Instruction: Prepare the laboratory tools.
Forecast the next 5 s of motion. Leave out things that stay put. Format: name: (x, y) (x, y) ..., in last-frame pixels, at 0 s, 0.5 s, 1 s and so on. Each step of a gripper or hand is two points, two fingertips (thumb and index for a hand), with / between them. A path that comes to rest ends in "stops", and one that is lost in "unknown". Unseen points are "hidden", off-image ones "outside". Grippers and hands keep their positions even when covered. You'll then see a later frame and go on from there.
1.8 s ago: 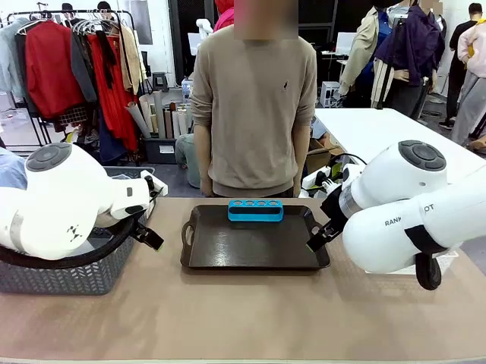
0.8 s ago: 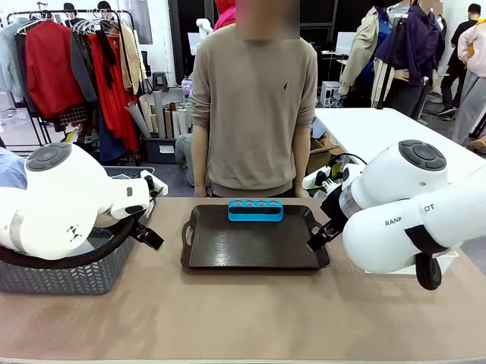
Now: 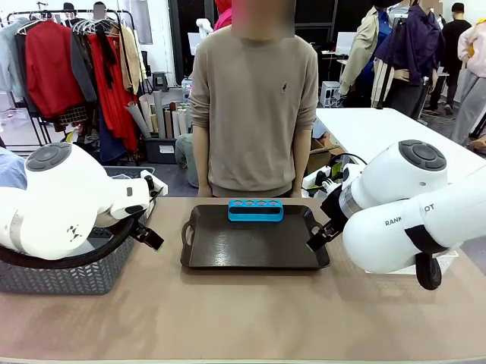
robot's left gripper: (159, 248)/(135, 233) (158, 245)/(134, 229) (157, 220)/(136, 199) (156, 208)/(138, 184) (157, 209)/(140, 185) (157, 212)/(140, 189) (161, 201)/(148, 182) (143, 169)/(131, 152) (145, 169)/(133, 152) (142, 170)/(129, 153) (120, 153)/(108, 139)
robot's right gripper: (335, 230)/(311, 247) (329, 236)/(305, 251) (320, 234)/(296, 245) (329, 200)/(305, 208) (325, 205)/(302, 214) (325, 206)/(302, 215) (319, 190)/(296, 195) (341, 154)/(321, 154) (339, 155)/(319, 156) (339, 155)/(320, 156) (352, 130)/(339, 132)

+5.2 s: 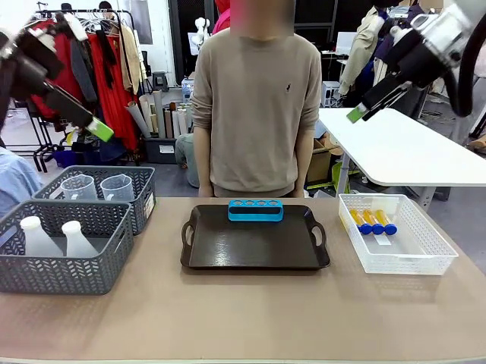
blue-capped test tube with yellow liquid: (385, 221) (385, 221) (385, 221) (385, 221) (385, 221) (385, 221) (387, 222) (355, 181) (291, 107) hidden hidden
human hand on the right: (294, 204)/(296, 212) (293, 204)/(295, 212) (292, 204)/(295, 212) (300, 189)/(305, 196) (307, 174)/(316, 180) (365, 203)/(379, 210) (383, 221)/(398, 228) (352, 173)/(366, 176) (291, 92)/(295, 86) outside outside
robot's left gripper: (107, 134)/(97, 123) (77, 100)/(65, 89) (63, 92)/(52, 77) (65, 81)/(55, 65) (64, 69)/(55, 53) (65, 70)/(55, 54) (65, 70)/(55, 54) (65, 70)/(56, 54) (77, 78)/(60, 58) (91, 116)/(73, 99) (92, 116)/(73, 99)
robot's right gripper: (364, 118)/(352, 117) (386, 90)/(376, 87) (397, 72)/(388, 68) (397, 66)/(390, 62) stops

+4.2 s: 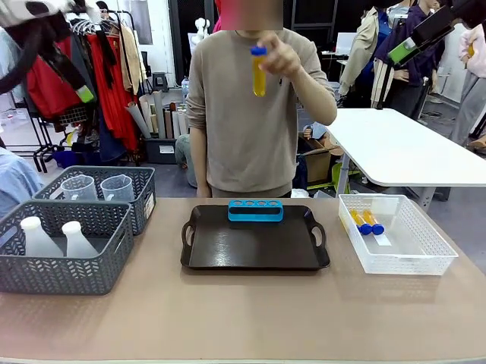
blue-capped test tube with yellow liquid: (259, 71) hidden hidden hidden (254, 25) (266, 102) (277, 179) (276, 196) (274, 199) stops
human hand on the right: (262, 55)/(258, 44) outside outside outside outside (264, 90)/(269, 86) (280, 168)/(276, 164) (282, 183)/(280, 182) (287, 181)/(291, 183) (292, 179)/(301, 184) (292, 196)/(300, 198)
human hand on the left: (208, 206)/(206, 215) (208, 207)/(205, 216) (207, 208)/(205, 216) (208, 208)/(206, 216) (208, 208)/(206, 216) (208, 207)/(206, 216) (208, 206)/(206, 214) (207, 205)/(205, 214) (202, 205)/(199, 213) (197, 205)/(194, 213) (198, 205)/(195, 213)
robot's left gripper: (86, 95)/(68, 75) (91, 119)/(73, 102) (92, 119)/(70, 105) (111, 145)/(81, 140) (120, 168)/(90, 166) (122, 183)/(92, 182) (122, 186)/(91, 186) (126, 196)/(97, 196) (125, 200)/(99, 200) (118, 202)/(106, 202) (113, 199)/(109, 199)

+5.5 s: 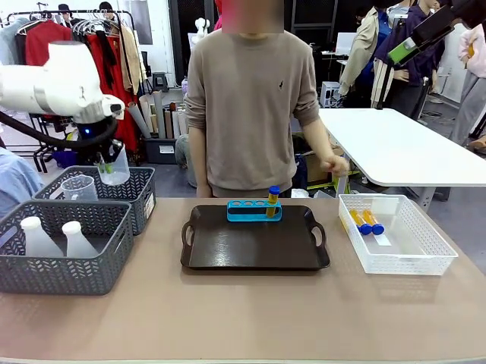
blue-capped test tube with orange liquid: (373, 221) (373, 221) (378, 221) (350, 166) (292, 91) (261, 19) hidden hidden hidden (258, 157) (260, 179)
clear plastic measuring cup: (112, 164) (117, 144) (114, 141) (123, 140) (133, 92) (134, 49) (143, 49) (150, 55) (157, 67) (164, 79) (167, 84)
human hand on the right: (322, 168)/(335, 172) (365, 218)/(379, 225) (375, 220)/(389, 226) (345, 157)/(359, 158) (289, 79)/(299, 78) (257, 6)/(267, 5) outside outside outside (262, 144)/(257, 139) (263, 167)/(257, 163)
robot's left gripper: (108, 173)/(103, 173) (106, 152)/(101, 151) (101, 148)/(97, 147) (107, 147)/(103, 146) (105, 93)/(103, 93) (109, 53)/(109, 52) (115, 53)/(115, 52) (131, 65)/(131, 64) (162, 96)/(163, 94) (147, 90)/(148, 89) (140, 86)/(140, 85)

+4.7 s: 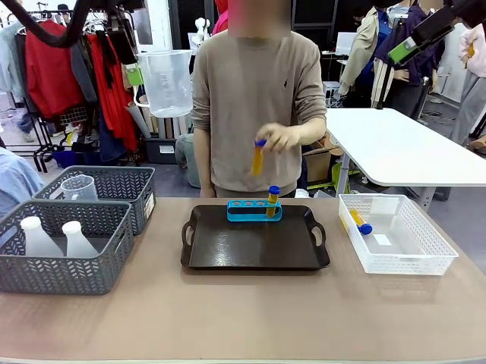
blue-capped test tube with orange liquid: (258, 157) (260, 194) (261, 200) stops
blue-capped test tube with yellow liquid: (360, 221) (360, 221) (360, 221) (360, 221) (360, 221) (360, 221) (361, 221) (362, 221) (354, 195) (344, 162) (334, 130)
clear plastic measuring cup: (166, 83) (168, 85) (201, 114) (239, 147) (263, 170) (274, 186) (282, 203) (290, 220) (291, 224) stops
human hand on the right: (262, 144)/(257, 139) (264, 183)/(257, 180) (274, 169)/(288, 176) (285, 179)/(300, 187) (298, 184)/(309, 189) (317, 189)/(328, 195) (337, 203)/(349, 210) (357, 218)/(370, 225) (353, 191)/(365, 196) (343, 153)/(355, 157) (333, 116)/(344, 117)
human hand on the left: (212, 206)/(210, 215) (210, 206)/(208, 214) (203, 205)/(200, 213) (198, 205)/(195, 213) (198, 205)/(195, 213) (202, 204)/(199, 213) (206, 204)/(203, 212) (210, 203)/(208, 212) stops
robot's left gripper: (139, 85)/(140, 84) (140, 86)/(141, 85) (161, 102)/(162, 101) (217, 141)/(218, 139) (245, 173)/(246, 171) (248, 175)/(249, 173) (262, 193)/(263, 190) (275, 220)/(275, 217) (273, 221)/(273, 219) (271, 223)/(271, 220) (272, 222)/(271, 211)

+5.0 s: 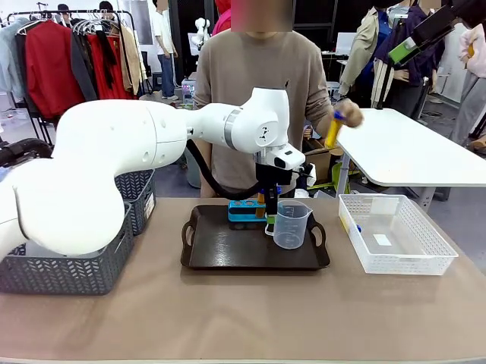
blue-capped test tube with yellow liquid: (334, 130) (279, 63) (263, 2) hidden hidden hidden hidden (251, 141) (250, 191) (250, 201) (250, 202)
human hand on the right: (333, 116)/(344, 117) (277, 38)/(284, 47) outside outside outside outside outside (253, 126)/(250, 122) (253, 178)/(247, 177) (266, 178)/(268, 182) (285, 162)/(299, 171)
human hand on the left: (213, 203)/(210, 212) (213, 204)/(211, 212) (213, 205)/(211, 213) (213, 206)/(211, 214) (213, 206)/(211, 215) (213, 206)/(210, 214) (212, 206)/(209, 214) (211, 205)/(209, 214) (210, 205)/(208, 213) (205, 205)/(203, 213) (200, 205)/(197, 213)
robot's left gripper: (272, 222)/(271, 211) (271, 216)/(270, 199) (271, 216)/(270, 200) (265, 190)/(261, 174) (236, 156)/(225, 140) (188, 139)/(171, 122) (191, 139)/(174, 123) (157, 121)/(130, 108) (111, 162)/(75, 152) (108, 194)/(68, 191) (111, 195)/(71, 192)

